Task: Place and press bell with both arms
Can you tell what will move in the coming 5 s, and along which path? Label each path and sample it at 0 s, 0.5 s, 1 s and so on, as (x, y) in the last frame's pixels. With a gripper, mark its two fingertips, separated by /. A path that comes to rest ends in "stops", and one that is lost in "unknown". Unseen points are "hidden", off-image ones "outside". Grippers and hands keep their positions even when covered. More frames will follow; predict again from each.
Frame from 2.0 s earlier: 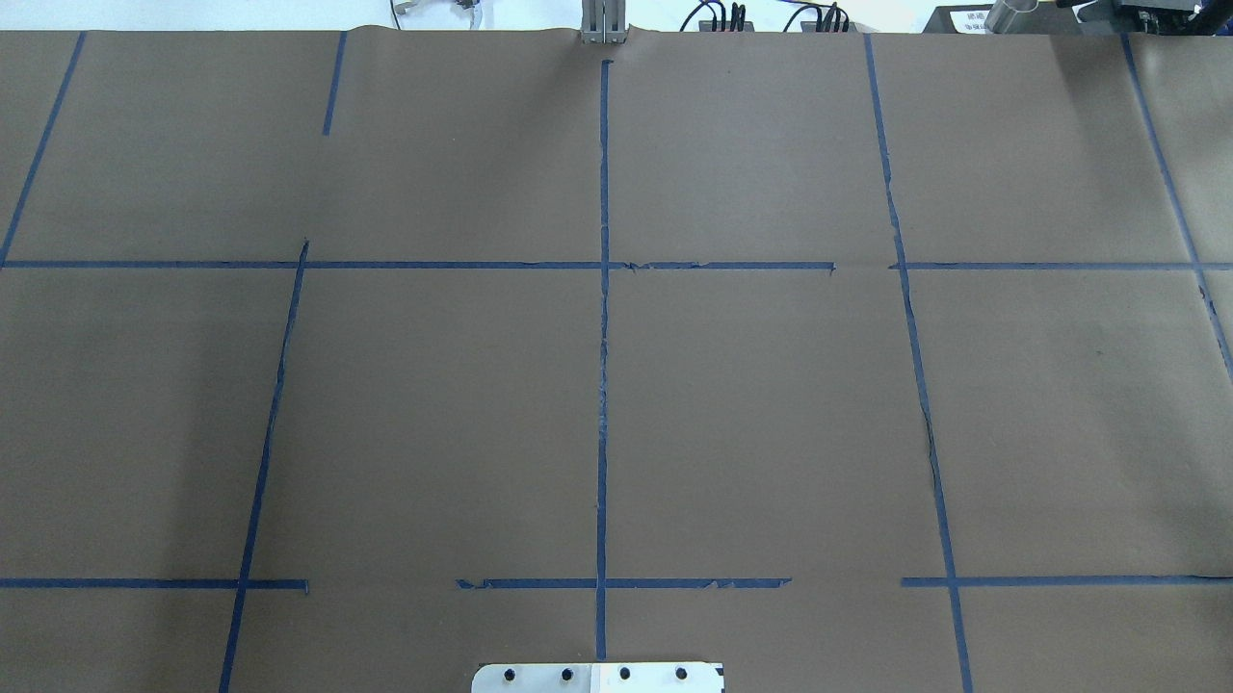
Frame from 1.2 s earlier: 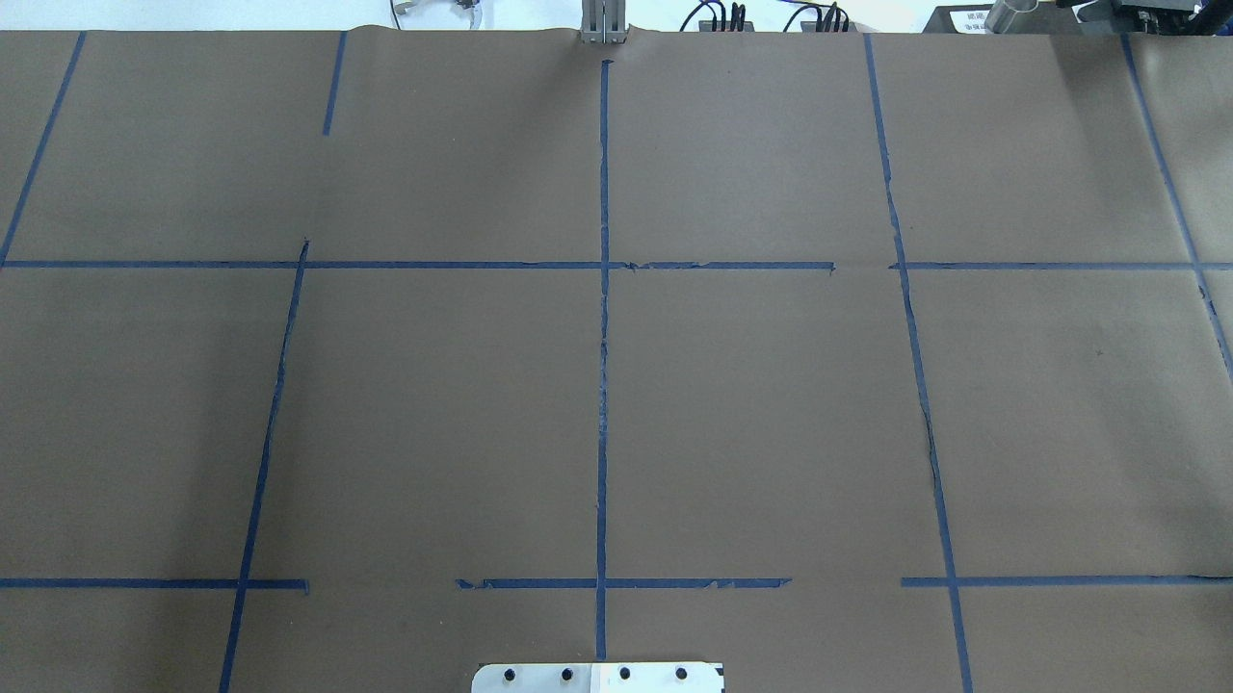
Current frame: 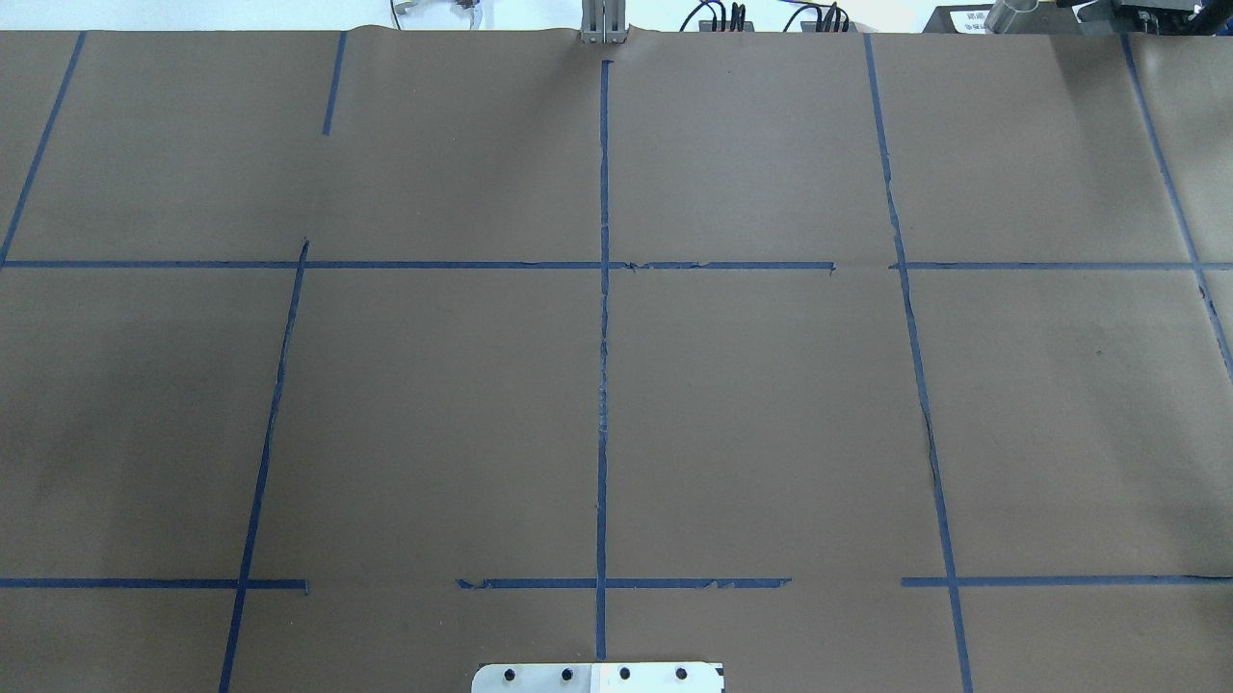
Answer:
light blue bell: hidden hidden hidden hidden hidden hidden hidden hidden (148, 327) (341, 295) (519, 271)
robot's left gripper: outside outside outside outside outside outside outside outside/(12, 430) (126, 316)/(182, 326) (335, 278)/(390, 280) (493, 275)/(543, 271)

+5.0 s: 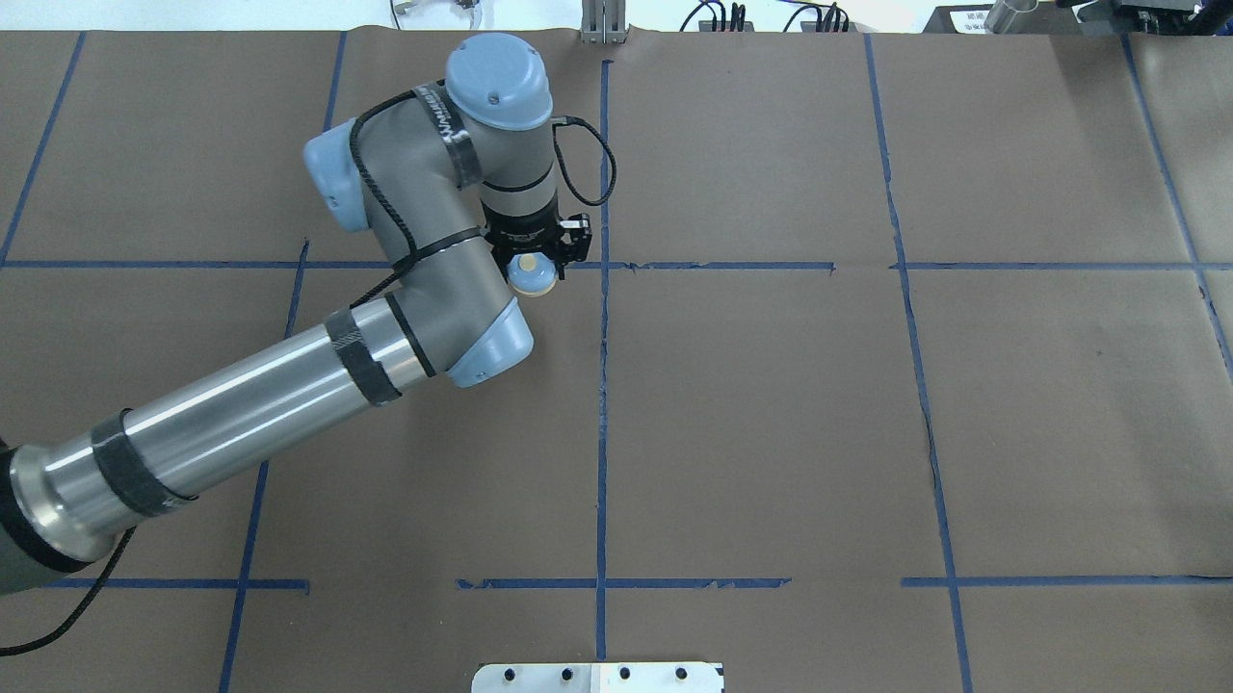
light blue bell: (532, 271) (593, 268) (601, 279) stops
robot's left gripper: (504, 275)/(553, 270) (567, 272)/(613, 267) (577, 282)/(624, 277) (568, 277)/(633, 269) (520, 230)/(591, 220) (305, 191)/(381, 198) (14, 192)/(89, 211) outside outside outside outside
robot's right gripper: outside outside outside outside outside outside outside outside outside (1224, 278)/outside (932, 254)/(1010, 251)

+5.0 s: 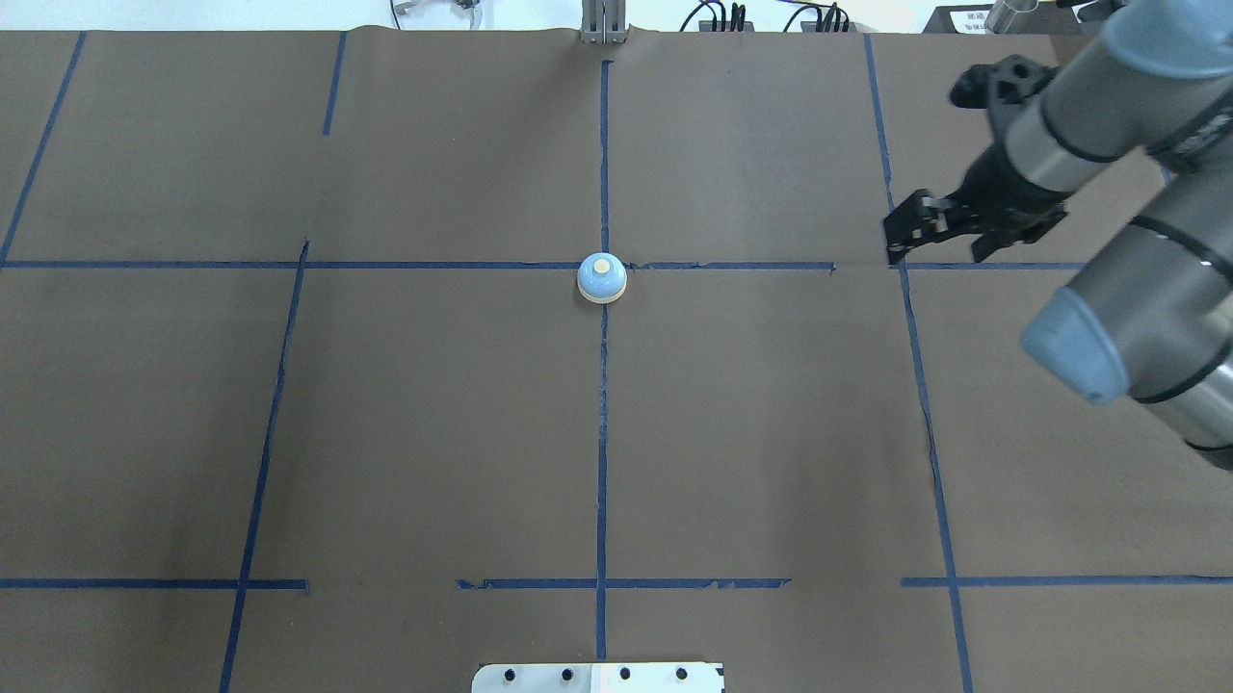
robot's right gripper: (905, 256)/(982, 254) (664, 255)/(740, 260) (577, 251)/(621, 256) (604, 256)/(607, 257) (608, 262)/(608, 262) (602, 271)/(602, 271) (599, 268)/(599, 268) (604, 219)/(617, 221) (726, 172)/(781, 176) (975, 168)/(1046, 154) (1200, 251)/outside

